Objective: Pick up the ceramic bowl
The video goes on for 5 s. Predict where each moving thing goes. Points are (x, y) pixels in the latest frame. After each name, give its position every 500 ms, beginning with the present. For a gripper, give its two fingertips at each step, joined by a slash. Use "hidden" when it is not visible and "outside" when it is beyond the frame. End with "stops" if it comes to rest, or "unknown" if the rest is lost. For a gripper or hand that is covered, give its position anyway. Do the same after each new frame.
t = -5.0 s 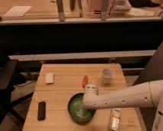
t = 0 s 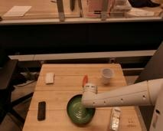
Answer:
green ceramic bowl: (81, 109) (81, 110) (81, 110) (79, 110) (78, 111) (78, 111) (78, 110) (79, 109) (80, 107) (80, 105) (81, 104)
robot's right gripper: (94, 104)/(86, 109) (94, 104)/(86, 108) (91, 106)/(89, 107) (88, 107)/(88, 107) (88, 107)/(87, 108) (88, 107)/(87, 108) (88, 107)/(87, 108) (89, 103)/(88, 104) (90, 101)/(89, 101) (91, 99)/(90, 99) (92, 96)/(91, 97)

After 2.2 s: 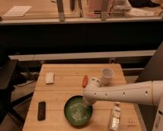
green ceramic bowl: (78, 111) (78, 111) (78, 110) (79, 108) (80, 106) (81, 105) (82, 103) (82, 102) (83, 101) (84, 100) (84, 99)
robot's right gripper: (88, 107)/(87, 108) (88, 107)/(87, 108) (88, 106)/(87, 107) (90, 103)/(89, 103) (90, 100)/(89, 100) (91, 98)/(90, 99) (92, 96)/(91, 97) (92, 95)/(91, 95) (93, 94)/(92, 94) (93, 93)/(92, 93) (94, 92)/(93, 92)

